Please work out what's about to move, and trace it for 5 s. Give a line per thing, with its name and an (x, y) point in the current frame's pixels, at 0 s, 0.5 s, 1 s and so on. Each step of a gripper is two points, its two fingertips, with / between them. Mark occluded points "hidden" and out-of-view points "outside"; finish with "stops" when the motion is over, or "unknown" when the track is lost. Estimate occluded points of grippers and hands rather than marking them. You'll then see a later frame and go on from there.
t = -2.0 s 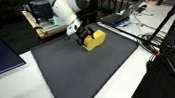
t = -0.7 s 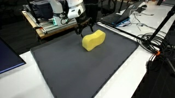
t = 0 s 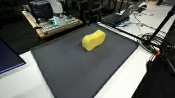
gripper: (90, 26)/(100, 22) (95, 21)/(105, 20) (98, 20)/(109, 21) (101, 20)/(111, 22) (97, 21)/(109, 24) (90, 26)/(103, 28) (83, 33)/(96, 36) (81, 37)/(92, 43) (85, 35)/(95, 43) (89, 34)/(98, 43) (96, 32)/(104, 40)

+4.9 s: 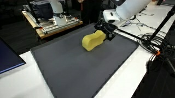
gripper: (94, 33)/(103, 40) (94, 33)/(102, 41) (84, 38)/(93, 47) (78, 43)/(88, 53) (77, 47)/(87, 54) (74, 43)/(85, 48) (75, 44)/(85, 45) (71, 39)/(80, 37) (70, 32)/(78, 28) (77, 24)/(86, 21) (84, 19)/(93, 16)

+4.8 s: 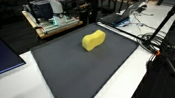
gripper: (81, 21)/(90, 18) (86, 17)/(94, 14) (92, 16)/(99, 13) (100, 14)/(104, 12) (106, 13)/(108, 12) (110, 16)/(112, 16) (114, 22)/(114, 20) (117, 27)/(115, 24) (116, 31)/(113, 26) (114, 35)/(111, 27) (110, 37)/(108, 29)

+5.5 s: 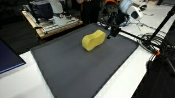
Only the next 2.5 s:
gripper: (107, 38)/(105, 30) (99, 34)/(101, 26) (98, 24)/(103, 19) (88, 15)/(98, 13) (78, 6)/(88, 6) (77, 5)/(86, 5)

